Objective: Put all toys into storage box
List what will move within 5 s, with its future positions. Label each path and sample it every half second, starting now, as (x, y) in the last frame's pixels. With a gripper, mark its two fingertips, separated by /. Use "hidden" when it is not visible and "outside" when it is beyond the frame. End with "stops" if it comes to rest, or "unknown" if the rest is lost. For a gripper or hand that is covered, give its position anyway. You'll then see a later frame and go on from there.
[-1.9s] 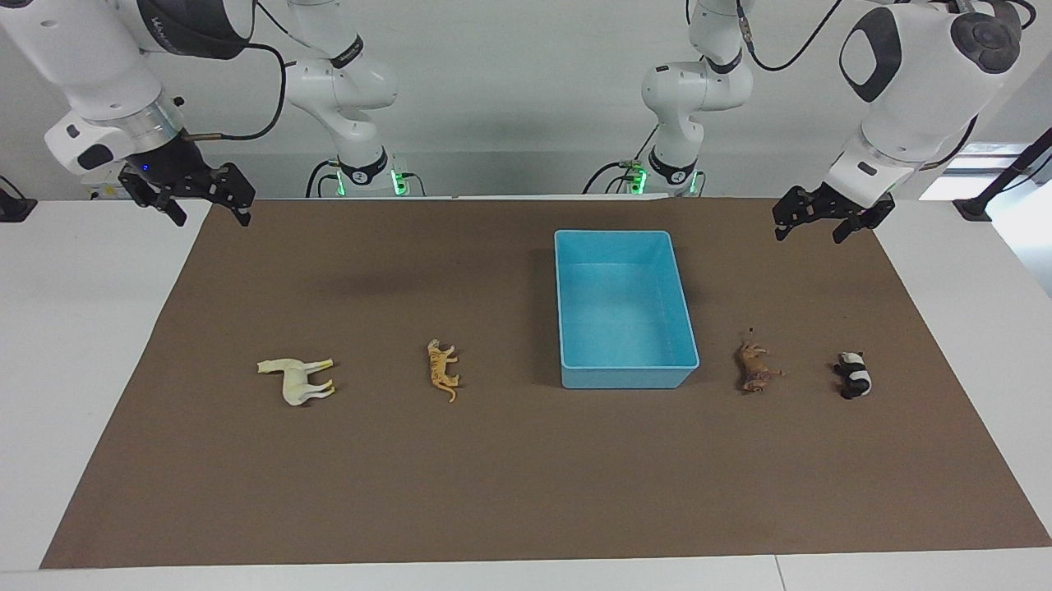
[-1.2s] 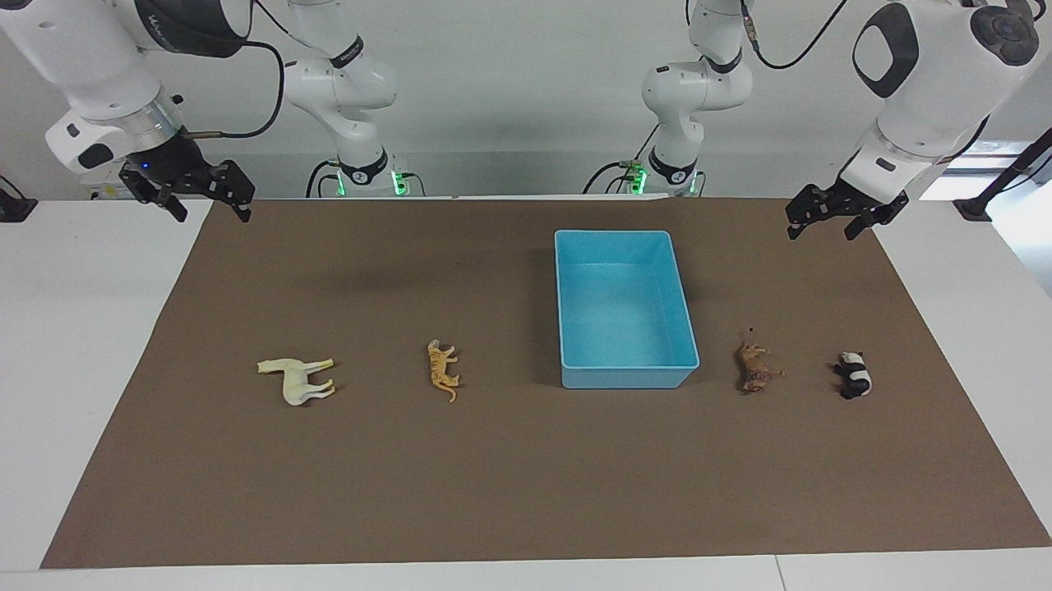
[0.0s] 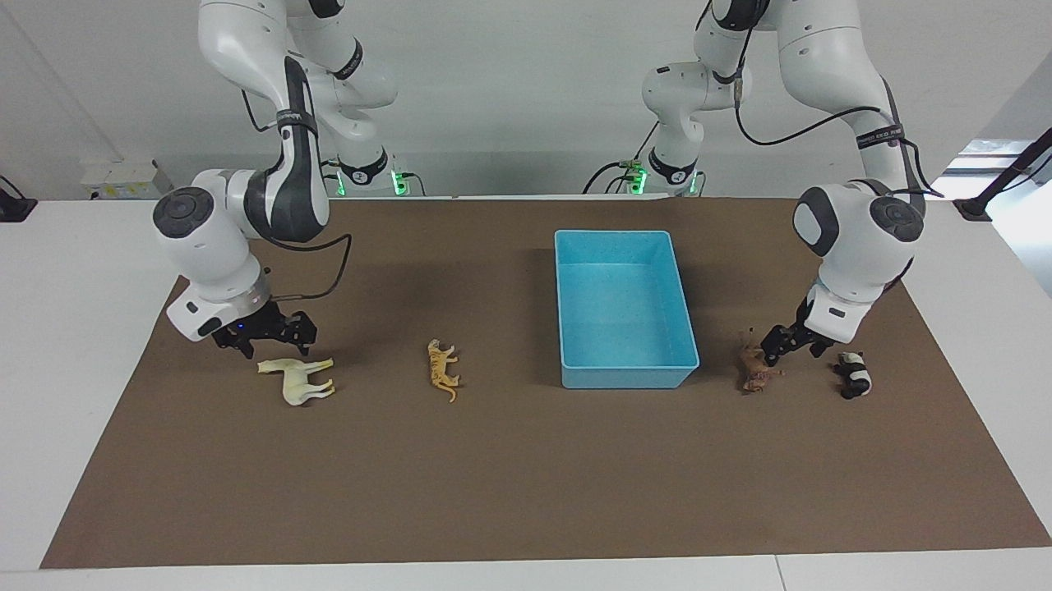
cream toy horse: (299, 379) (299, 379) (299, 379) (298, 380) (296, 379) (308, 334) (404, 272) (562, 281) (631, 317) (634, 321) (615, 338)
brown toy lion: (756, 366) (756, 366) (756, 366) (768, 362) (726, 342) (645, 312) (622, 300) stops
robot's left gripper: (770, 364)/(812, 355) (740, 367)/(781, 361) (743, 369)/(770, 365) (761, 362)/(770, 360) (730, 335)/(739, 332) (624, 308)/(651, 298) (726, 319)/(771, 306) (872, 342)/(916, 330) (866, 375)/(909, 365) (855, 376)/(898, 367) (844, 378)/(887, 370)
robot's right gripper: (254, 358)/(305, 356) (265, 375)/(314, 370) (268, 385)/(317, 376) (278, 387)/(310, 381) (290, 388)/(312, 385) (261, 348)/(286, 344) (381, 263)/(407, 261) (555, 286)/(578, 285) (623, 319)/(644, 317) (592, 306)/(641, 305) (479, 346)/(533, 351)

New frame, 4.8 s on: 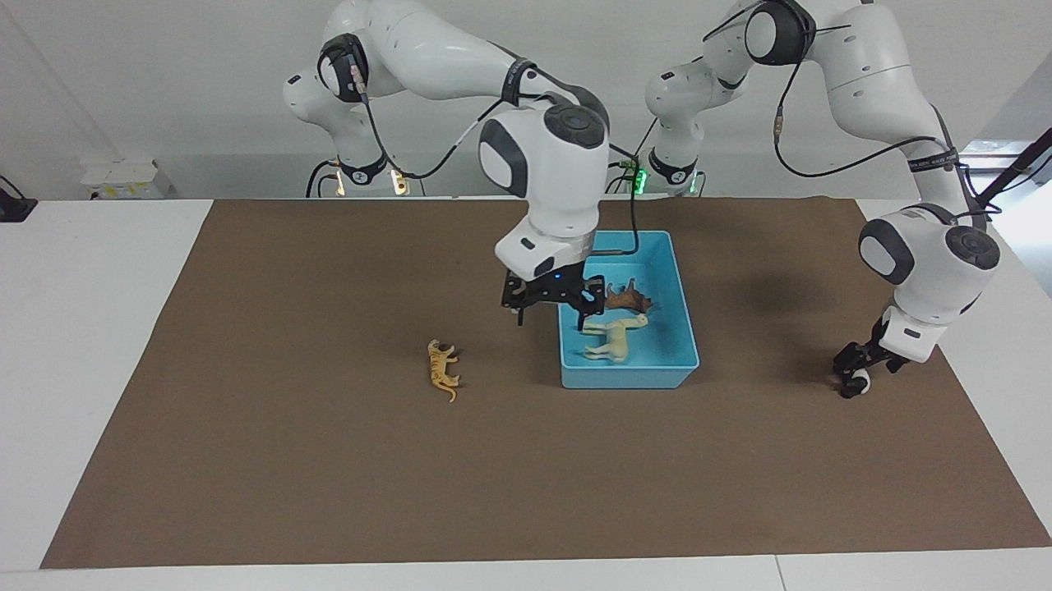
orange toy tiger: (442, 369) (442, 369) (442, 369) (443, 369) (452, 368) (514, 322) (575, 278) (628, 300) (620, 317) stops
black and white toy panda: (853, 374) (853, 374) (853, 374) (842, 369) (649, 323) (648, 327) (646, 330) stops
robot's left gripper: (850, 376)/(893, 368) (833, 376)/(875, 369) (840, 372)/(865, 368) (787, 354)/(808, 342) (632, 324)/(652, 309) (674, 305)/(709, 281) (791, 219)/(840, 212) (760, 210)/(812, 211) (763, 215)/(815, 218) stops
robot's right gripper: (517, 325)/(571, 330) (432, 384)/(483, 386) (411, 368)/(458, 371) (417, 368)/(458, 369) (437, 367)/(453, 367) (441, 340)/(459, 341) (567, 279)/(586, 279) (621, 304)/(639, 302) (600, 299)/(651, 298) (431, 342)/(492, 345) (245, 334)/(311, 332)

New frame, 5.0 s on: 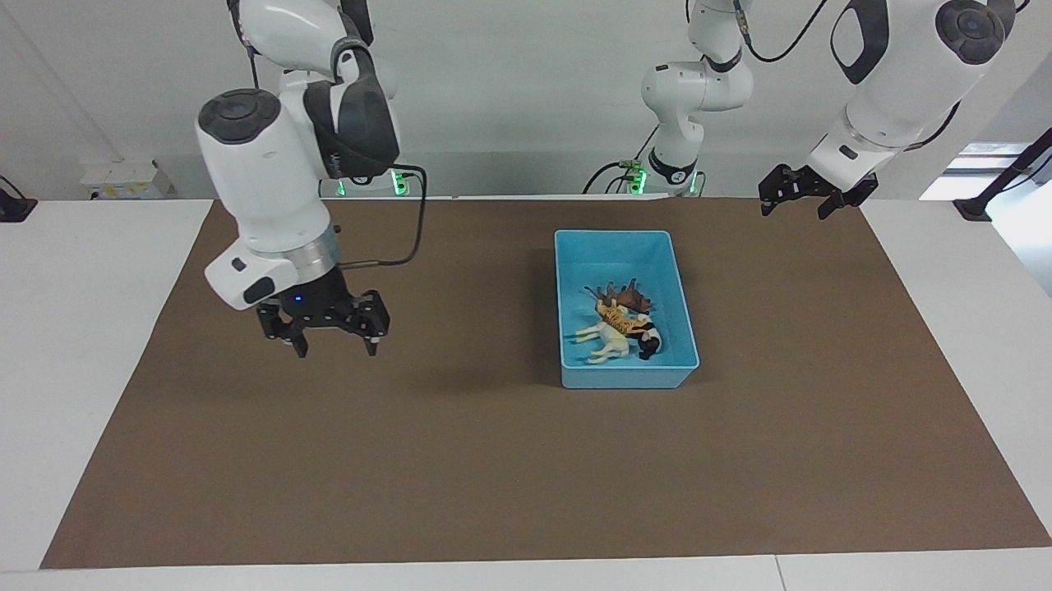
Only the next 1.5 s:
robot's right gripper: (234, 331)/(300, 328) (210, 260)/(271, 256) (187, 243)/(250, 243) (192, 240)/(253, 238)

